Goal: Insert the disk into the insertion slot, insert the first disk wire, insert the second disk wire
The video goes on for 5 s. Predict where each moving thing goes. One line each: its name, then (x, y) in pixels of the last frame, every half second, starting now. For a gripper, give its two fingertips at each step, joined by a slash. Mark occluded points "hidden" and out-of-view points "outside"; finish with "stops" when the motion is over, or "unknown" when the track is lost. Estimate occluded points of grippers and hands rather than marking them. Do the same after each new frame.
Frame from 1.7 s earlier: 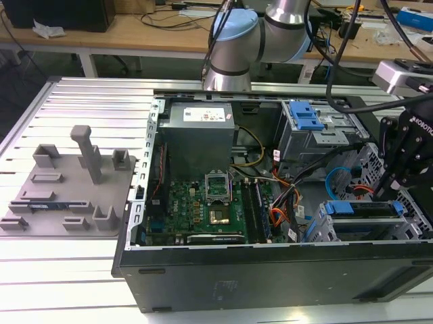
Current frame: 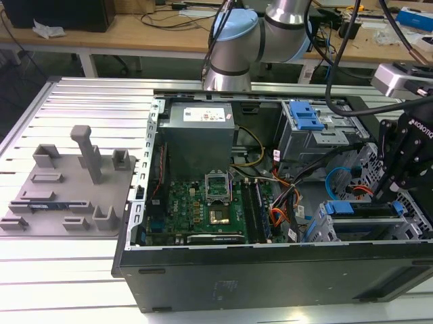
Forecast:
gripper: (383, 196)/(385, 199) (382, 196)/(384, 200) (381, 197)/(384, 200) (381, 197)/(384, 200) (381, 198)/(383, 202) (380, 199)/(382, 203) (378, 200)/(381, 204) (380, 191)/(388, 202) (390, 180)/(398, 191) stops

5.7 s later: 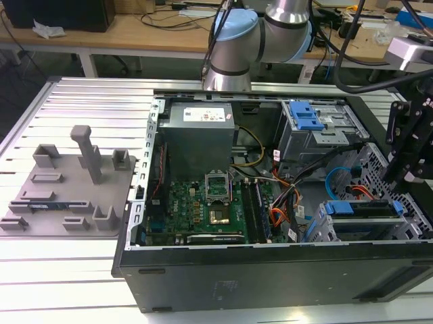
gripper: (391, 181)/(399, 192) (391, 182)/(400, 192) (391, 182)/(400, 192) (391, 181)/(399, 191) (377, 159)/(384, 167) (369, 160)/(377, 167) (365, 160)/(373, 168) (365, 160)/(374, 168) (360, 162)/(370, 169) (353, 165)/(361, 172) (354, 166)/(364, 174)

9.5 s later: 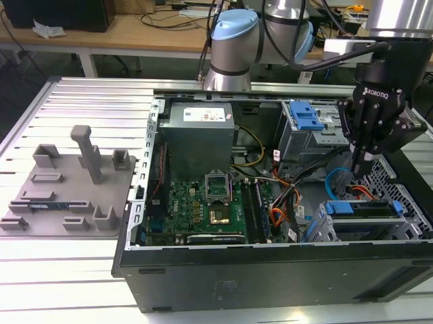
gripper: (358, 172)/(361, 174) (355, 171)/(358, 173) (352, 170)/(354, 172) (351, 172)/(353, 174) (354, 178)/(356, 180) (354, 181)/(357, 183) (349, 175)/(351, 178) (352, 174)/(354, 177) (359, 175)/(361, 178) stops

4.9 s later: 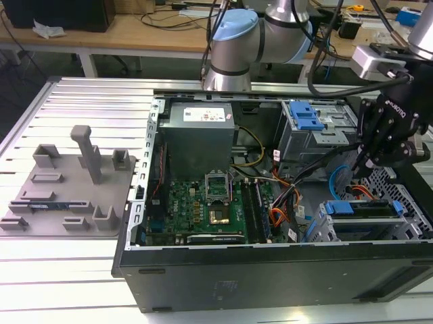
blue SATA data cable: (341, 176) (343, 178) (345, 179) (345, 180) (345, 182) (345, 184) (346, 185) stops
gripper: (359, 172)/(361, 174) (362, 177)/(364, 180) (366, 178)/(368, 181) (366, 178)/(368, 182) (362, 179)/(363, 183) (366, 187)/(367, 190) (368, 191)/(369, 194) (368, 192)/(370, 196) stops

